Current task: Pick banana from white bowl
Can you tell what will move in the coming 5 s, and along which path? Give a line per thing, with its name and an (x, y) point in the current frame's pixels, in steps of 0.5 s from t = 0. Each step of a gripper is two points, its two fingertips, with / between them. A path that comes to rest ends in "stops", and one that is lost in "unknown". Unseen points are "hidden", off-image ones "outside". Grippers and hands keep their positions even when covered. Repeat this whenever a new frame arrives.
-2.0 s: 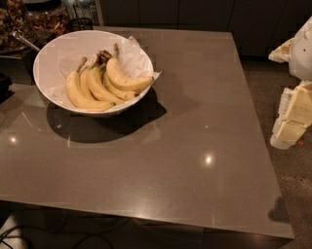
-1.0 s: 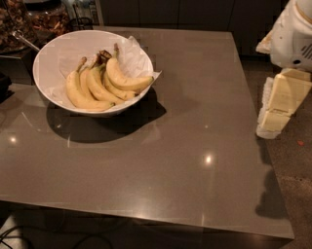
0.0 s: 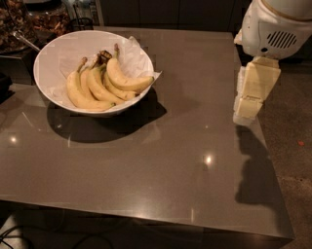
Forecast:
robot gripper: (243, 124)/(240, 121) (211, 105)/(210, 102) (199, 97)/(198, 94) (189, 91)/(188, 88) (166, 79)/(166, 76) (158, 76)/(158, 73) (143, 75)/(145, 71) (136, 76)/(138, 72) (127, 76)/(130, 72) (118, 76)/(123, 72) (114, 74)/(119, 71)

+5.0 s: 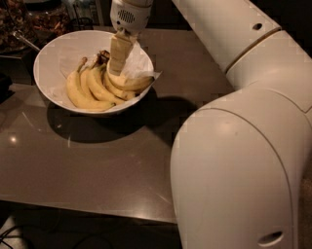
yellow banana: (124, 77) (124, 77) (124, 77) (124, 77) (124, 77) (124, 77) (124, 77) (123, 76) (121, 74) (121, 71) (120, 70)
robot gripper: (114, 74)/(119, 71) (112, 77)/(118, 72) (111, 79)/(118, 73) (112, 82)/(122, 76) (113, 85)/(126, 79) (114, 88)/(129, 80) (114, 91)/(130, 81) (115, 89)/(125, 81) (116, 87)/(123, 79) (115, 85)/(123, 76) (115, 84)/(122, 75)

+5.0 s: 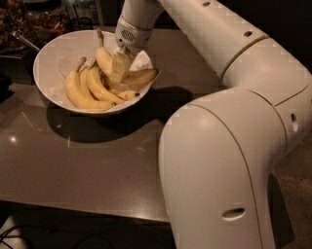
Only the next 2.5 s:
yellow banana: (120, 70) (120, 69) (121, 70) (127, 80) (143, 97) (154, 109)
robot gripper: (115, 84)/(122, 75) (114, 83)/(122, 75) (114, 85)/(122, 76) (120, 95)/(128, 85) (133, 111)/(141, 101) (142, 124)/(151, 113)

